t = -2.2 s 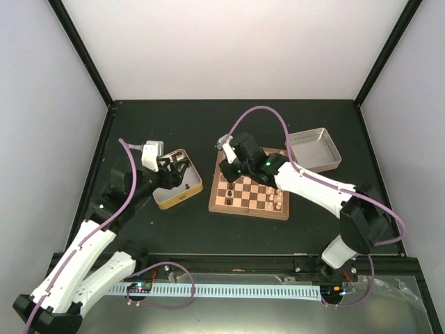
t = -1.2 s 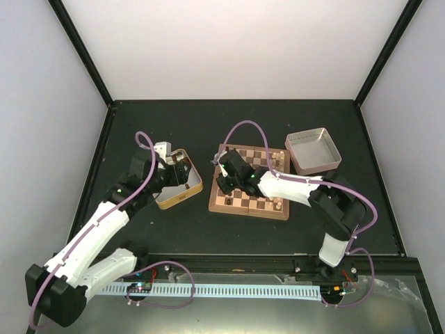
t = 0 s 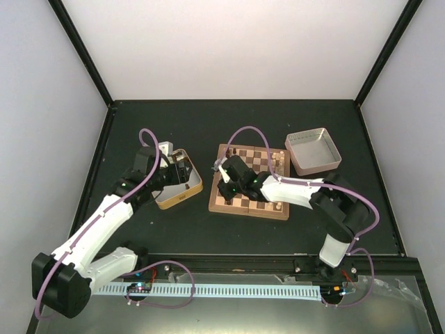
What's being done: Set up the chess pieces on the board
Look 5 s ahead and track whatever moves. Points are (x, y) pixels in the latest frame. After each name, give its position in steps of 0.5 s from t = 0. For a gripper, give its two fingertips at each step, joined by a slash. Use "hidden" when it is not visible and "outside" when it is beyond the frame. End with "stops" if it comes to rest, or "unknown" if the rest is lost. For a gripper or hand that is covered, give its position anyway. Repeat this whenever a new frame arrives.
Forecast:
left gripper: (191, 162)/(192, 168) (191, 162)/(192, 168) (191, 162)/(192, 168) (191, 163)/(192, 168) (189, 164)/(191, 169) (186, 164)/(188, 169) (181, 163)/(186, 167) (181, 164)/(185, 166) (181, 165)/(185, 167) (187, 166)/(189, 169) (198, 166)/(198, 170)
right gripper: (221, 189)/(225, 191) (220, 189)/(225, 191) (220, 187)/(224, 189) (219, 186)/(225, 189) (224, 179)/(229, 184) (229, 174)/(233, 181) (231, 177)/(234, 184) (231, 177)/(234, 184) (230, 177)/(234, 184) (220, 172)/(223, 179) (207, 164)/(209, 169)

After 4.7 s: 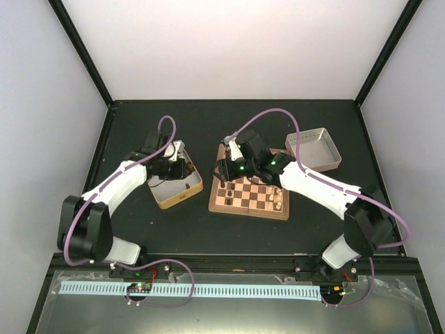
tall dark chess piece: (191, 167) (204, 166) (206, 166) (220, 162) hidden hidden hidden hidden hidden hidden hidden
left gripper: (191, 166)/(192, 170) (202, 166)/(202, 170) (205, 166)/(205, 172) (197, 161)/(198, 166) (187, 157)/(189, 162) stops
right gripper: (213, 169)/(216, 176) (205, 161)/(206, 166) (207, 163)/(208, 166) (220, 159)/(221, 162) (233, 170)/(235, 173) (226, 167)/(229, 170) (222, 164)/(226, 166) stops

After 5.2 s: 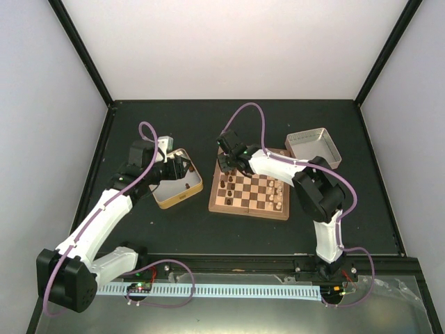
left gripper: (189, 159)/(191, 164) (190, 159)/(191, 164) (190, 159)/(191, 164) (190, 159)/(192, 164) (191, 159)/(192, 164) (191, 159)/(192, 164) (191, 159)/(192, 164) (191, 159)/(192, 164) (190, 159)/(191, 165) (186, 160)/(188, 164) (178, 161)/(184, 162)

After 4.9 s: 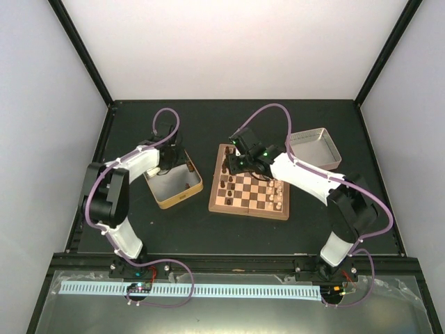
dark chess rook: hidden (180, 164) (183, 164) (198, 163) (222, 167) (231, 173) (229, 167) (231, 163) (230, 163) (223, 178) (216, 200)
left gripper: (179, 160)/(184, 161) (178, 162)/(183, 163) (181, 162)/(184, 164) (197, 162)/(198, 165) (222, 167)/(222, 170) (231, 173)/(231, 176) (229, 168)/(229, 171) (231, 162)/(231, 166) (230, 162)/(230, 165) (223, 177)/(222, 180) (218, 198)/(215, 200)
right gripper: (227, 164)/(229, 171) (227, 164)/(230, 171) (226, 163)/(229, 170) (221, 161)/(223, 167) (224, 161)/(227, 168) (227, 167)/(231, 173) (228, 161)/(230, 166) (229, 157)/(231, 165) (233, 156)/(237, 167) (247, 161)/(253, 172) (263, 174)/(268, 184)

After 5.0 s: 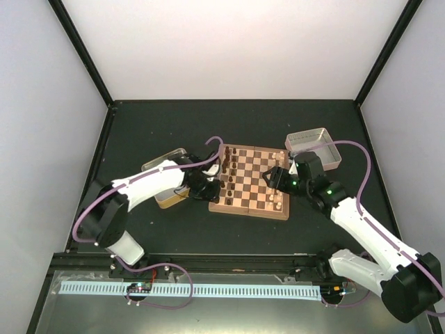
left gripper: (218, 198)/(215, 200) (221, 198)/(217, 199) (221, 199)/(217, 200) (221, 195)/(215, 196) (219, 186)/(214, 188) (195, 171)/(191, 175) (193, 166)/(189, 169) stops
right gripper: (263, 173)/(268, 184) (266, 176)/(271, 187) (267, 178)/(271, 189) (267, 180)/(272, 191) (266, 181)/(271, 193) (263, 176)/(268, 186) (262, 173)/(267, 183) stops

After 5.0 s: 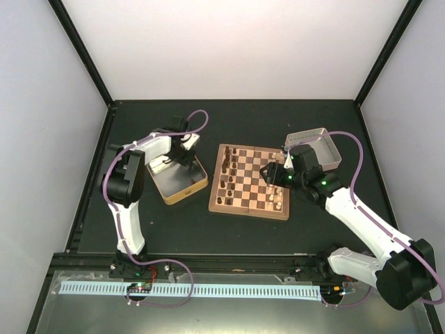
dark chess knight: hidden hidden (197, 154) (240, 173) (244, 173) (247, 169) (248, 156) (246, 153) (247, 154) (243, 160) (224, 182)
left gripper: (193, 163)/(188, 166) (192, 166)/(188, 168) (197, 154)/(195, 157) (240, 174)/(238, 177) (244, 174)/(243, 178) (248, 171)/(248, 178) (245, 164)/(249, 171) (245, 151)/(246, 157) (246, 154)/(246, 158) (242, 160)/(242, 164) (226, 180)/(222, 183)
right gripper: (260, 170)/(265, 180) (259, 170)/(264, 180) (249, 171)/(253, 177) (241, 162)/(246, 169) (243, 166)/(247, 171) (246, 164)/(248, 168) (249, 152)/(250, 156) (248, 150)/(248, 153) (248, 147)/(249, 152) (251, 150)/(253, 157) (263, 159)/(270, 174)

